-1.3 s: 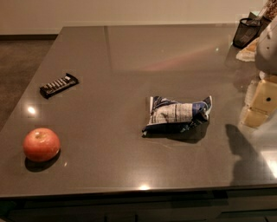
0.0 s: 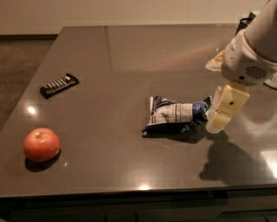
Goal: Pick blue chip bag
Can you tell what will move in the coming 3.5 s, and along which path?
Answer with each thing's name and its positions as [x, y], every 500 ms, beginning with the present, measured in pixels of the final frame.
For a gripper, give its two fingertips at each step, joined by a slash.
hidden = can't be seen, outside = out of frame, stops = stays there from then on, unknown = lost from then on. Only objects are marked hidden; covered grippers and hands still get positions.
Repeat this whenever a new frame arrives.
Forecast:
blue chip bag: [177, 116] [177, 116] [177, 116] [177, 114] [180, 110] [182, 101] [182, 84] [180, 72]
robot gripper: [211, 131]/[207, 67] [194, 138]/[187, 78] [181, 139]/[175, 89] [174, 132]/[169, 96] [174, 117]/[171, 94] [176, 102]/[174, 87] [177, 85]/[174, 68] [177, 73]/[174, 54]

